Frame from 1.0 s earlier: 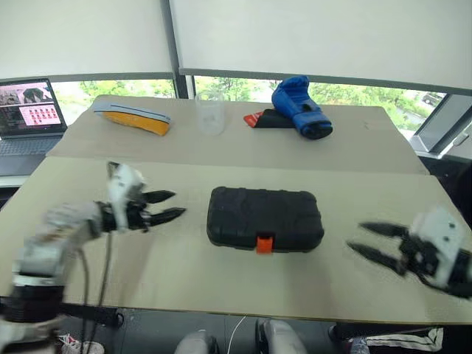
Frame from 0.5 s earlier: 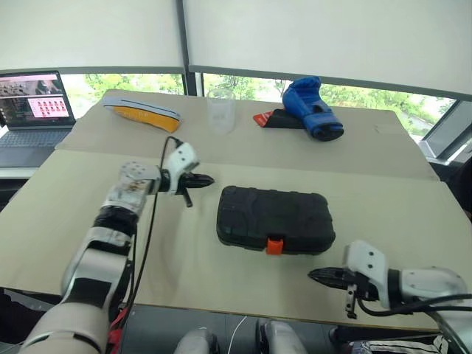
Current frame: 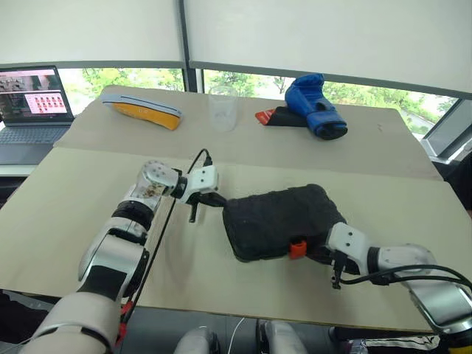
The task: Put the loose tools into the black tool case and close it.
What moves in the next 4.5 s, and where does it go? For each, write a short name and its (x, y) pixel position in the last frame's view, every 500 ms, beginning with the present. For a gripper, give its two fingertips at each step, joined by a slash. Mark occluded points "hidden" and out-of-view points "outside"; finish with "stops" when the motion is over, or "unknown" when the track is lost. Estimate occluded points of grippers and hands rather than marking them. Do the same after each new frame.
left gripper: (226, 201)/(226, 204) (245, 209)/(244, 211) (276, 222)/(274, 225) (274, 220)/(272, 223) (275, 219)/(274, 222) (279, 219)/(277, 221) (284, 218)/(283, 221) (284, 218)/(282, 221) (282, 216)/(281, 221) (282, 213)/(280, 223)
right gripper: (306, 252)/(306, 255) (324, 246)/(324, 249) (325, 241)/(325, 243) (326, 237)/(326, 240) (318, 238)/(318, 240) (319, 246)/(319, 248) (317, 247)/(317, 250) (314, 242)/(314, 244) (312, 236)/(311, 239) (310, 232)/(306, 237)

